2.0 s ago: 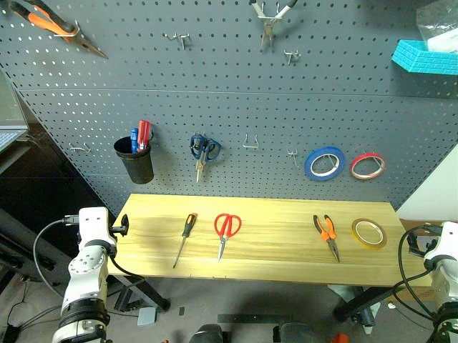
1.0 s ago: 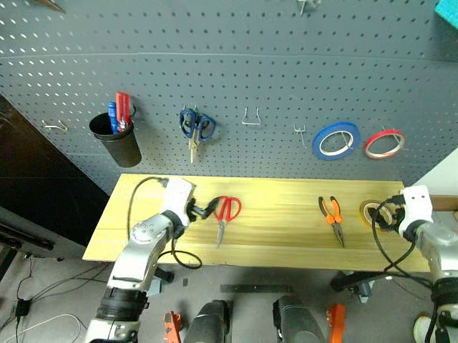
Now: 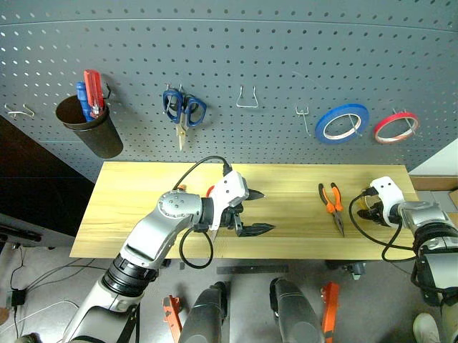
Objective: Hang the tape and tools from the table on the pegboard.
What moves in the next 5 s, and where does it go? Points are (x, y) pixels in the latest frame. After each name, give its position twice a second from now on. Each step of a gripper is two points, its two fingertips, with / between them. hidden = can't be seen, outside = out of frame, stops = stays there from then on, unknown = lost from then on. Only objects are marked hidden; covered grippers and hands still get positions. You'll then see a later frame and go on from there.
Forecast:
yellow tape roll: (378, 203) (375, 206) (359, 167) (328, 140) (309, 130) (291, 120) (290, 120) (289, 120) (288, 120) (293, 120) (296, 124)
orange and black pliers: (333, 207) (334, 209) (331, 205) (329, 204) (327, 203) (326, 203) (324, 203) (323, 202) (318, 198) (249, 134) (229, 51)
left gripper: (276, 227)/(266, 196) (270, 222)/(258, 191) (260, 195)/(245, 166) (256, 182)/(239, 155) (257, 182)/(240, 154) (258, 181)/(240, 153) (259, 189)/(244, 161) (258, 192)/(243, 163) (242, 186)/(223, 161) (203, 160)/(175, 140) (207, 148)/(177, 129)
right gripper: (365, 212)/(382, 202) (368, 218)/(374, 214) (342, 188)/(347, 182) (317, 174)/(328, 168) (315, 178)/(335, 175) (313, 183)/(342, 182) (313, 203)/(336, 199) (318, 202)/(332, 199) (316, 199)/(324, 198) (248, 139)/(258, 136) (229, 64)/(239, 61)

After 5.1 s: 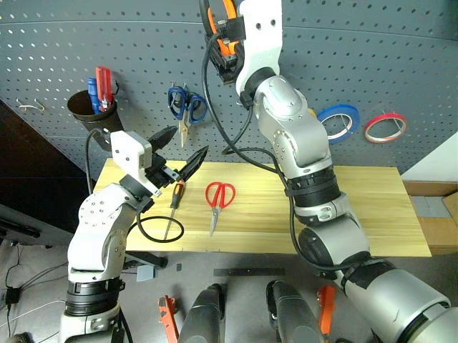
orange and black pliers: (225, 34) (240, 52) (248, 85) (248, 86) (249, 88) (250, 89) (247, 88) stops
red-handled scissors: (218, 204) (221, 204) (221, 204) (220, 204) (222, 204) (224, 204) (218, 200) (210, 187) (193, 153) (182, 125) (189, 122)
left gripper: (208, 146)/(177, 126) (223, 140)/(193, 119) (226, 140)/(198, 120) (227, 165)/(200, 152) (226, 190)/(207, 183) (225, 210)/(214, 208) (215, 206)/(208, 204) (203, 193)/(199, 191) (187, 162)/(182, 160) (176, 137)/(170, 134) (185, 148)/(175, 144)
right gripper: (225, 49)/(235, 46) (237, 66)/(246, 63) (245, 99)/(257, 95) (250, 136)/(271, 126) (239, 170)/(259, 152) (232, 199)/(250, 172) (245, 201)/(262, 174) (258, 197)/(274, 168) (258, 180)/(272, 146) (257, 166)/(271, 129) (250, 167)/(266, 132)

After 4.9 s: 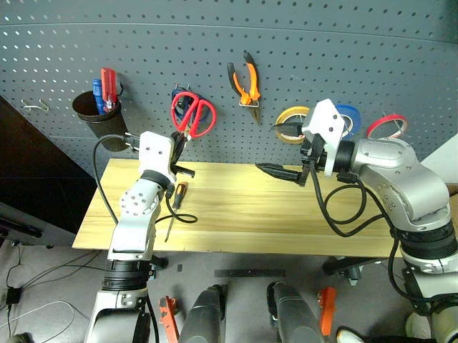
orange and black pliers: (246, 88) (245, 88) (245, 88) (240, 87) (236, 86) (236, 86) (238, 87) (245, 87) (247, 87) (241, 85) (240, 89)
red-handled scissors: (190, 123) (185, 119) (183, 119) (179, 120) (175, 120) (174, 120) (175, 120) (182, 119) (185, 118) (180, 118) (180, 121)
black and orange screwdriver: (176, 209) (176, 208) (181, 208) (192, 212) (190, 213) (185, 213) (164, 197) (112, 92) (74, 37) (72, 63) (101, 109)
left gripper: (185, 135)/(178, 132) (184, 198)/(160, 193) (177, 199)/(159, 195) (180, 194)/(162, 191) (205, 207)/(188, 199) (196, 202)/(187, 198) (174, 181)/(164, 177) (121, 70)/(106, 67) (83, 8)/(65, 7) (78, 41)/(60, 41) (133, 68)/(89, 64)
right gripper: (255, 165)/(271, 128) (226, 177)/(247, 149) (211, 182)/(233, 157) (204, 184)/(227, 157) (210, 189)/(232, 162) (212, 188)/(234, 161) (215, 187)/(235, 154) (214, 180)/(229, 141) (208, 157)/(224, 116) (201, 134)/(221, 95) (219, 146)/(239, 110)

